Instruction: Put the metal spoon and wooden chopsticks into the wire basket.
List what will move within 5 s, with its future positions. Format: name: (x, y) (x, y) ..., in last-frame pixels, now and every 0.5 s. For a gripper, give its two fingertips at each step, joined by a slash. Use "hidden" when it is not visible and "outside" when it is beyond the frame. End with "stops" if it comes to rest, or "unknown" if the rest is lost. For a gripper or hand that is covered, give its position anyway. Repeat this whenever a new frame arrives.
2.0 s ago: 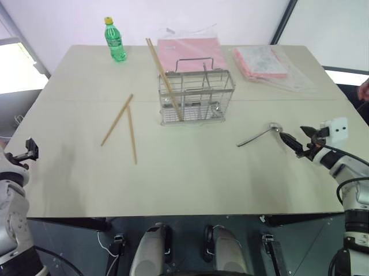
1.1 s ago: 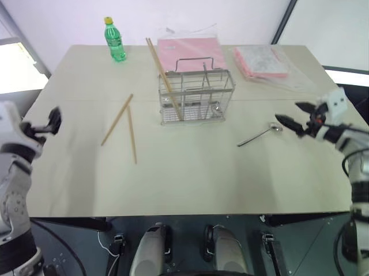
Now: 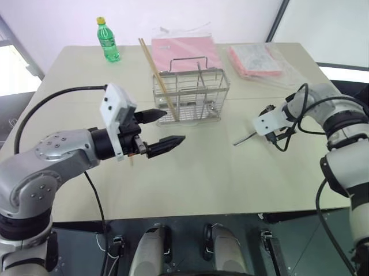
metal spoon: (258, 132) (253, 133) (212, 119) (215, 49) (216, 66) (213, 90) (214, 90) (215, 90) stops
wooden chopstick: hidden hidden (112, 121) (115, 120) (112, 121) (113, 121) (113, 120) (112, 117) (108, 110) (102, 60) (131, 10)
wooden chopstick: (128, 136) (128, 136) (127, 136) (131, 135) (129, 136) (129, 136) (129, 136) (131, 137) (136, 139) (140, 140) (140, 140)
left gripper: (167, 113)/(186, 137) (166, 104)/(186, 129) (150, 86)/(171, 108) (148, 77)/(170, 100) (141, 72)/(165, 93) (122, 77)/(147, 93) (102, 101)/(125, 112) (98, 112)/(116, 118) (103, 110)/(110, 113) (97, 102)/(100, 103) outside
right gripper: (262, 136)/(258, 121) (259, 134)/(258, 130) (212, 120)/(212, 117) (212, 51)/(214, 48) (216, 52)/(222, 47) (218, 61)/(228, 51) (226, 88)/(228, 71) (232, 100)/(232, 81) (231, 106)/(233, 87) (232, 108)/(235, 89) (235, 107)/(238, 89)

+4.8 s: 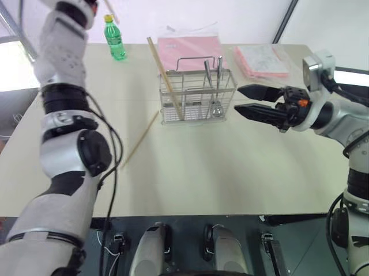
wooden chopstick: (106, 1) (170, 24) (174, 41) (171, 65) (172, 75) (173, 75) (172, 75) (173, 75) (177, 75) stops
wooden chopstick: (140, 140) (140, 140) (140, 140) (140, 140) (140, 140) (140, 140) (137, 139) (135, 139) hidden (175, 32) (175, 59)
left gripper: outside (167, 14)/(171, 13) (172, 39)/(176, 38) (142, 29)/(165, 30) (130, 72)/(155, 81) (137, 114)/(156, 128) (147, 121)/(156, 128) (151, 122)/(154, 124) outside (172, 5)/(176, 3) (170, 20)/(181, 19)
right gripper: (234, 107)/(237, 89) (235, 107)/(240, 90) (235, 105)/(241, 89) (234, 102)/(240, 87) (232, 101)/(238, 87) (231, 107)/(237, 92) (230, 111)/(236, 93) (229, 110)/(234, 92) (229, 109)/(234, 90) (232, 105)/(238, 87) (235, 98)/(242, 81)

